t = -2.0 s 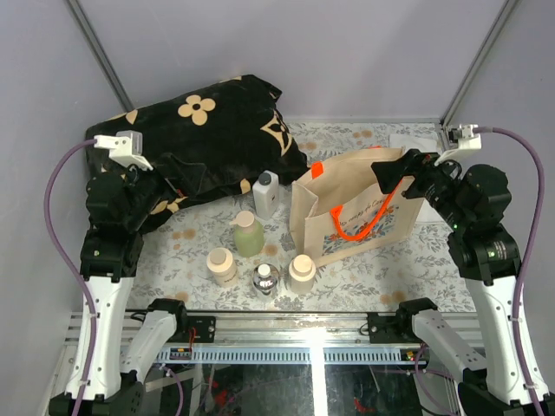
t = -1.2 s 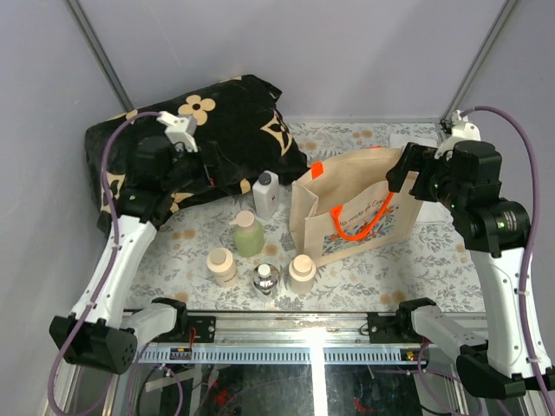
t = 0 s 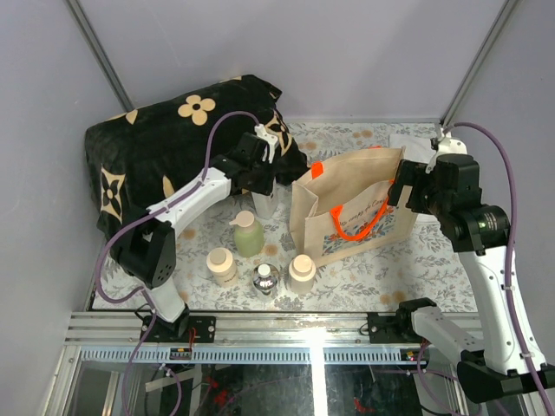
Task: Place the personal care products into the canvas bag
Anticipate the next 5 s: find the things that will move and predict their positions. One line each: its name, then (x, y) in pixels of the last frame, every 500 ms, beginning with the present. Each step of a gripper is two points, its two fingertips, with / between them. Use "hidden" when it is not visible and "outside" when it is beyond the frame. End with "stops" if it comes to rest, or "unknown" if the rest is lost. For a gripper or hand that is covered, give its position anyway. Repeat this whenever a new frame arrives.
white rectangular bottle with dark cap: (266, 195) (262, 187) (272, 164) (297, 152) (349, 165) (370, 184) (384, 195) hidden (392, 214) hidden hidden
robot's left gripper: (257, 185)/(269, 189) (254, 186)/(266, 189) (239, 129)/(254, 133) (278, 139)/(292, 145) (337, 152)/(349, 160) (359, 175)/(370, 182) (373, 183)/(383, 189) (381, 194)/(391, 201) (386, 181)/(411, 197) (357, 139)/(389, 156) (265, 133)/(301, 141)
robot's right gripper: (390, 190)/(426, 195) (401, 169)/(439, 174) (389, 167)/(423, 166) (412, 165)/(412, 165) (424, 172)/(424, 172) (422, 176)/(422, 176) (423, 183)/(423, 183) stops

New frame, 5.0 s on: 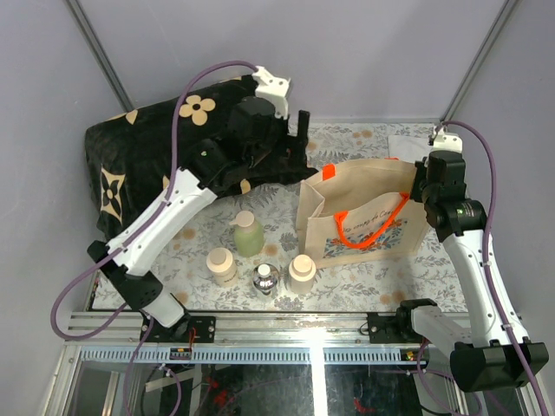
green pump bottle: (248, 235) (248, 235) (248, 235) (248, 235) (248, 235) (248, 235) (247, 237) (255, 194) (262, 178) (271, 164) (296, 159)
robot's left gripper: (269, 129)/(305, 138) (222, 201)/(255, 207) (226, 216)/(258, 223) (237, 217)/(260, 222) (233, 227)/(256, 231) (238, 225)/(256, 229) (238, 225)/(255, 228) (243, 182)/(262, 185) (248, 147)/(266, 151) (259, 138)/(276, 142) (279, 131)/(294, 136)

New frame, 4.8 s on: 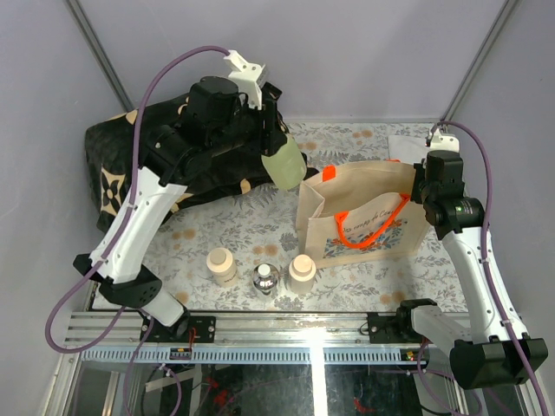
green pump bottle: (282, 157) (325, 163) (345, 175) (354, 196) (360, 211) (362, 218) stops
robot's left gripper: (268, 132)/(284, 137) (313, 130)/(328, 137) (344, 145)/(358, 153) (365, 168)/(377, 177) (366, 181)/(378, 190) (369, 190)/(380, 198) (377, 188)/(393, 200) (374, 165)/(396, 181) (292, 142)/(323, 155) (201, 218)/(232, 222) (199, 258)/(229, 259)

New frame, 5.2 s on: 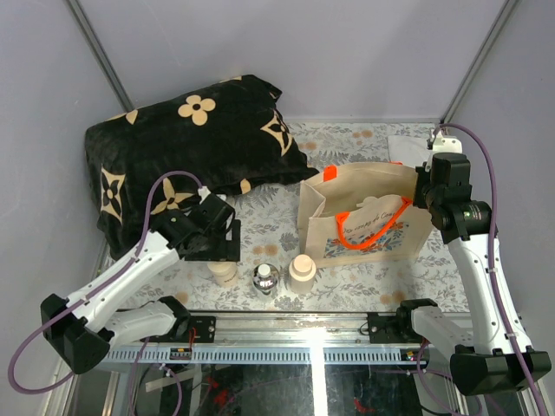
beige bottle with printed text: (223, 268) (223, 268) (223, 268) (224, 260) (234, 220) (250, 188) (294, 176) (345, 179) (345, 195) (342, 208) hidden
robot's left gripper: (205, 258)/(236, 259) (205, 263)/(235, 265) (209, 267)/(234, 269) (212, 267)/(234, 268) (217, 219)/(241, 220) (231, 190)/(255, 193) (275, 174)/(295, 180) (325, 171)/(345, 181) (334, 184)/(353, 196) (327, 201)/(344, 214) (335, 204)/(351, 217)

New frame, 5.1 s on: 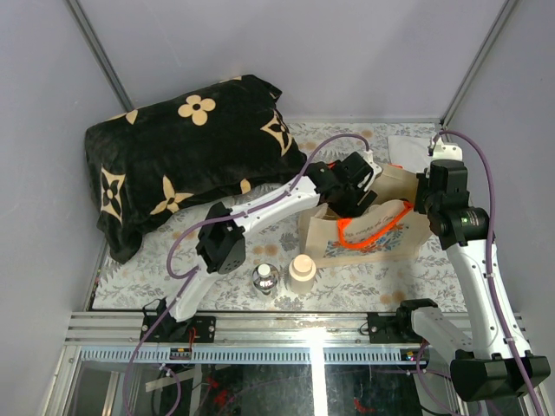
robot's left gripper: (337, 207)/(353, 220) (345, 210)/(361, 222) (348, 210)/(364, 222) (356, 200)/(379, 217) (338, 158)/(367, 177) (265, 209)/(297, 222) (235, 251)/(268, 258) (244, 263)/(277, 271) (249, 271)/(280, 281) (256, 275)/(278, 282) (255, 274)/(278, 281)

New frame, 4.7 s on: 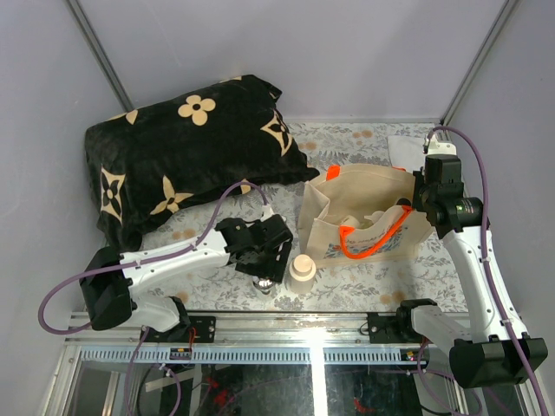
shiny silver bottle: (265, 280) (266, 267) (275, 245) (288, 233) (312, 230) (333, 218) (348, 201) (347, 205) (335, 213) (331, 216) (331, 217)
robot's left gripper: (256, 275)/(279, 282) (255, 268)/(279, 276) (258, 240)/(283, 249) (272, 218)/(299, 228) (297, 210)/(322, 223) (321, 192)/(344, 207) (338, 171)/(361, 186) (346, 181)/(367, 195) (322, 199)/(342, 213) (316, 196)/(337, 209) (324, 198)/(344, 211)

